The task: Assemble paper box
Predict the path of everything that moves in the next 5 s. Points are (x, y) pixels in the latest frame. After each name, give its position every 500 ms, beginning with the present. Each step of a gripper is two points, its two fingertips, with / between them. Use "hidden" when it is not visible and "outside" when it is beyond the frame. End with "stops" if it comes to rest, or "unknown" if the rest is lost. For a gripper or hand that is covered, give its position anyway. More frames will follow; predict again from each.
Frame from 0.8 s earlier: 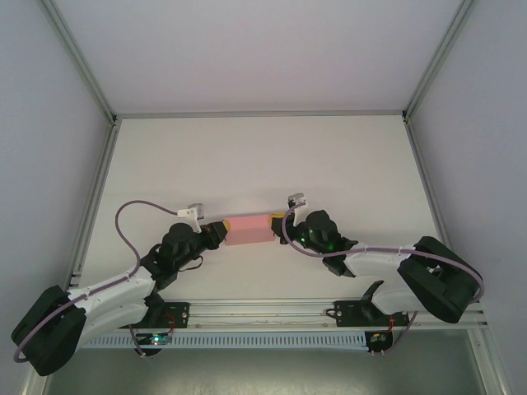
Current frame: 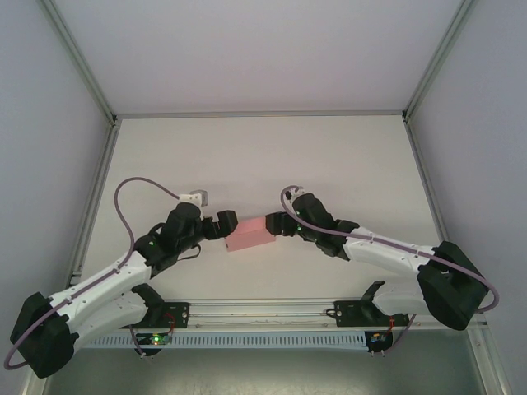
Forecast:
pink paper box: (249, 234) (249, 234) (249, 234) (250, 229) (256, 215) (264, 198) (269, 197) (269, 202) stops
robot's left gripper: (209, 216)/(234, 213) (189, 203)/(219, 199) (190, 202)/(221, 201) (191, 203)/(222, 202) (191, 203)/(222, 202) (191, 203)/(221, 203) (191, 204)/(222, 204) (191, 204)/(222, 204) (187, 203)/(218, 202) (143, 198)/(173, 192) (151, 191)/(179, 187)
robot's right gripper: (268, 216)/(286, 213) (262, 208)/(283, 190) (254, 237)/(254, 207) (256, 239)/(254, 222) (263, 208)/(265, 197) (270, 196)/(270, 186) (271, 213)/(273, 189) (268, 224)/(275, 194) (310, 177)/(341, 160) (345, 185)/(376, 183) (341, 184)/(368, 183)

